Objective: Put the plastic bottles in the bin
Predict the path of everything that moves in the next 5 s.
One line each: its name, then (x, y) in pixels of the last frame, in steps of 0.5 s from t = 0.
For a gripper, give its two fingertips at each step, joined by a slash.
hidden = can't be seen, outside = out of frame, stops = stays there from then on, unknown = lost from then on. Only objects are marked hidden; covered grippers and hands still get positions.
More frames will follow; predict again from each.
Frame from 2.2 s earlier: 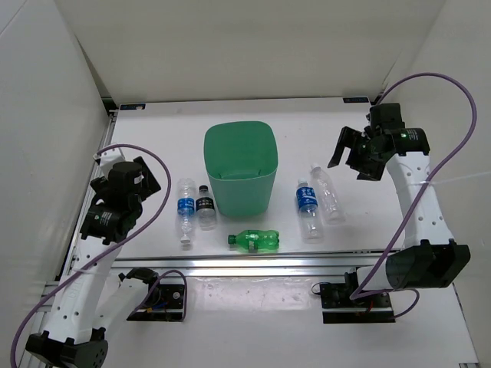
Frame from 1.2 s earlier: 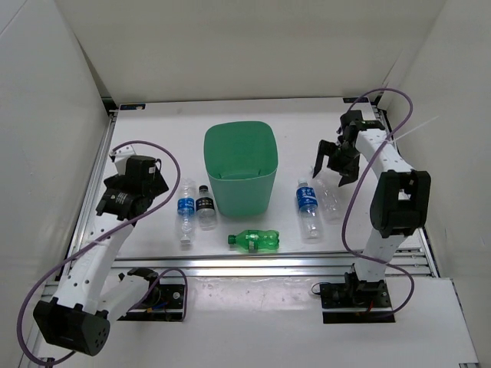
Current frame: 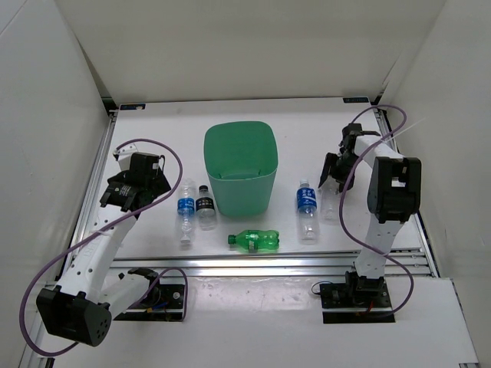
clear unlabelled bottle: (330, 196) (342, 147) (308, 128) (269, 124) (267, 126) (264, 128) (261, 132) (242, 150) (233, 164) (232, 173) (232, 173)
robot's left gripper: (132, 198)/(158, 186) (134, 198)/(160, 185) (135, 197)/(160, 184) (135, 197)/(160, 184) (136, 197)/(161, 184) (136, 197)/(161, 184) (136, 197)/(161, 184) (136, 197)/(161, 184) (136, 198)/(161, 185) (146, 200)/(171, 188) (157, 196)/(180, 185)
robot's right gripper: (321, 187)/(336, 193) (334, 137)/(351, 144) (281, 105)/(298, 108) (252, 122)/(267, 122) (251, 123)/(265, 123) (247, 125)/(261, 125) (245, 129)/(259, 129) (233, 142)/(253, 140) (258, 128)/(283, 128) (296, 155)/(321, 163) (296, 179)/(317, 188)

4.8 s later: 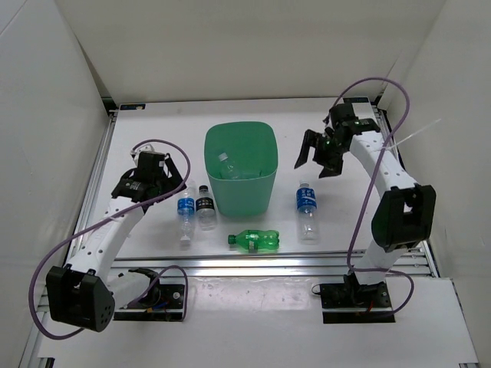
dark blue label bottle: (307, 212) (305, 212) (305, 192) (305, 127) (266, 128) (241, 164) (240, 171) stops
light blue label bottle: (186, 211) (186, 211) (186, 211) (186, 211) (186, 211) (186, 211) (184, 209) (184, 179) (210, 95) (250, 158) (245, 178)
robot's left gripper: (157, 197)/(180, 185) (157, 195)/(180, 183) (155, 194)/(178, 183) (154, 197)/(177, 185) (153, 197)/(177, 185) (159, 201)/(182, 189) (170, 213)/(192, 203) (171, 177)/(184, 171) (213, 96)/(229, 94) (208, 98)/(239, 101) (164, 167)/(188, 158)
robot's right gripper: (296, 167)/(319, 176) (297, 199)/(315, 205) (298, 181)/(313, 186) (299, 112)/(314, 118) (258, 107)/(272, 110) (261, 117)/(282, 121) (279, 111)/(298, 116) (288, 107)/(305, 115) (287, 111)/(303, 120) (287, 114)/(304, 122) (272, 171)/(294, 170)

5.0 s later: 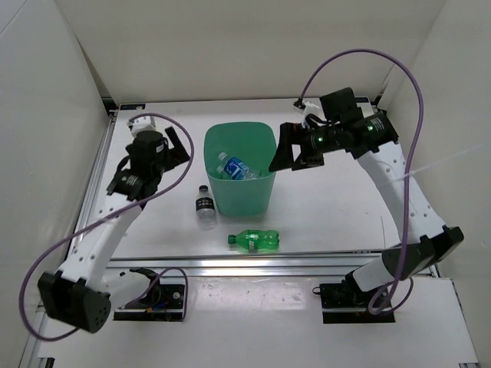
small black label bottle: (205, 208) (206, 207) (206, 203) (197, 202) (195, 118) (233, 132) (245, 157) (249, 165) stops
green bottle: (255, 240) (255, 240) (255, 240) (255, 240) (255, 240) (255, 240) (255, 240) (255, 240) (254, 243) (253, 241) (227, 174)
robot's left gripper: (159, 159)/(184, 149) (182, 209)/(203, 201) (189, 207)/(210, 201) (193, 207)/(201, 204) (178, 112)/(189, 110) (234, 143)/(244, 145) (174, 119)/(201, 116) (147, 183)/(173, 171) (143, 203)/(168, 190) (139, 211)/(163, 196) (140, 213)/(164, 198)
robot's right gripper: (271, 167)/(292, 167) (277, 172)/(301, 171) (277, 174)/(300, 172) (277, 173)/(301, 171) (277, 175)/(301, 173) (279, 179)/(302, 177) (267, 196)/(291, 187) (254, 244)/(269, 223) (244, 248)/(257, 229) (247, 249)/(256, 236) (213, 181)/(225, 167)

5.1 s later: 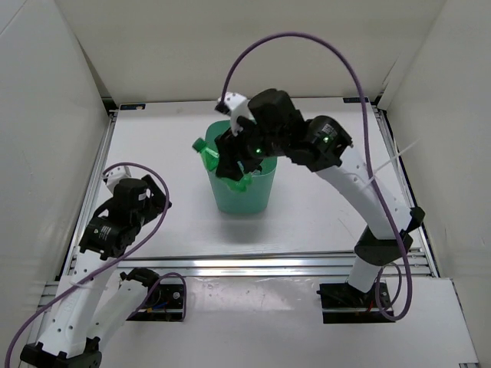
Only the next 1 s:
green bottle: (224, 166) (239, 150) (221, 163)
robot's left gripper: (140, 212)/(165, 197) (141, 211)/(166, 196) (115, 210)/(139, 190)
robot's right gripper: (218, 171)/(231, 158) (230, 144)/(254, 132) (278, 144)/(303, 143)

